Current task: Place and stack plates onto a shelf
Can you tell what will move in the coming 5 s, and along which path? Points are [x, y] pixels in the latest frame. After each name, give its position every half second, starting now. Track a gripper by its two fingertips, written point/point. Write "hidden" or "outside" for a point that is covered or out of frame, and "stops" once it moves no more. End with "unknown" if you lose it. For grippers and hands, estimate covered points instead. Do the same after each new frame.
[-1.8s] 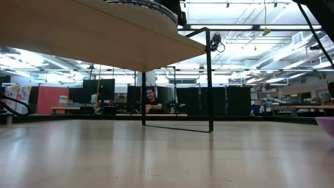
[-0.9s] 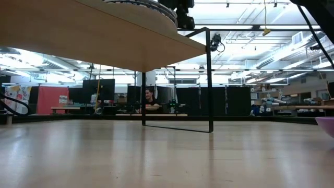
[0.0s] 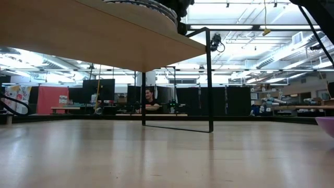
robot's right gripper: [155, 28]/[160, 38] [156, 32]/[161, 43] [146, 22]/[151, 31] [148, 32]/[152, 41] [159, 11]/[162, 22] outside outside [287, 12]/[274, 34] outside/[331, 103] outside outside

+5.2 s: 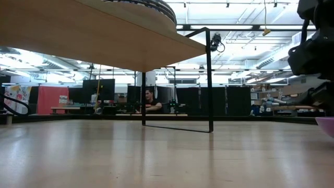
purple plate: [333, 127] [332, 126] [328, 130] [318, 113] [270, 85] [213, 66] [192, 48] hidden hidden hidden hidden
robot's left gripper: [86, 31]/[83, 25] [86, 31]/[83, 25] [86, 31]/[83, 25] [86, 31]/[83, 25] [86, 31]/[83, 25] [88, 18]/[86, 10] [95, 6]/outside [109, 18]/[115, 14] [112, 27]/[118, 24] [111, 29]/[117, 26] [113, 28]/[114, 28]
robot's right gripper: outside outside outside [314, 105]/[313, 105] [252, 70]/[252, 70] [218, 56]/[218, 56] [203, 34]/[204, 34] [180, 32]/[181, 32] [165, 35]/[165, 35] [162, 30]/[162, 30] [161, 29]/[162, 30]

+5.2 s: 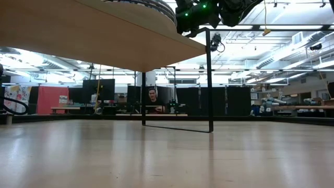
robot's left gripper: [113, 28]/[113, 28] [113, 28]/[114, 28] [113, 28]/[114, 28] [111, 31]/[112, 30] [110, 28]/[111, 27] [123, 6]/[124, 5] outside outside outside outside outside
robot's right gripper: [161, 29]/[162, 30] [159, 28]/[161, 29] [158, 27]/[164, 31] [160, 27]/[166, 31] [184, 24]/[189, 27] [203, 33]/[208, 35] [203, 44]/[207, 45] stops

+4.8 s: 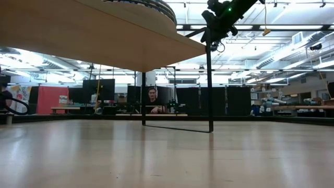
robot's left gripper: outside outside outside outside outside [28, 21]/outside [74, 27]/[64, 15] [109, 14]/[106, 7] outside [77, 12]/[74, 6] [75, 26]/[73, 21]
robot's right gripper: [201, 42]/[206, 44] [201, 42]/[206, 44] [201, 42]/[206, 44] [201, 42]/[206, 44] [201, 42]/[206, 44] [194, 38]/[198, 41] [167, 37]/[170, 41] [158, 18]/[161, 24] outside outside outside

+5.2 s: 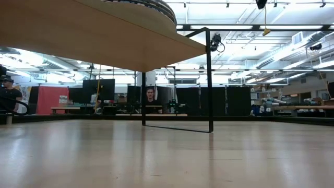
robot's left gripper: [79, 31]/[77, 26] [90, 37]/[87, 32] [92, 49]/[89, 44] [92, 52]/[90, 47] [92, 52]/[90, 47] [92, 55]/[90, 51] [92, 57]/[89, 53] [92, 49]/[90, 45] [86, 43]/[80, 37] [84, 48]/[77, 44] [84, 42]/[78, 37]
robot's right gripper: outside [248, 8]/[247, 11] [260, 23]/[260, 26] [259, 37]/[258, 39] [254, 48]/[253, 49] [254, 54]/[253, 56] stops

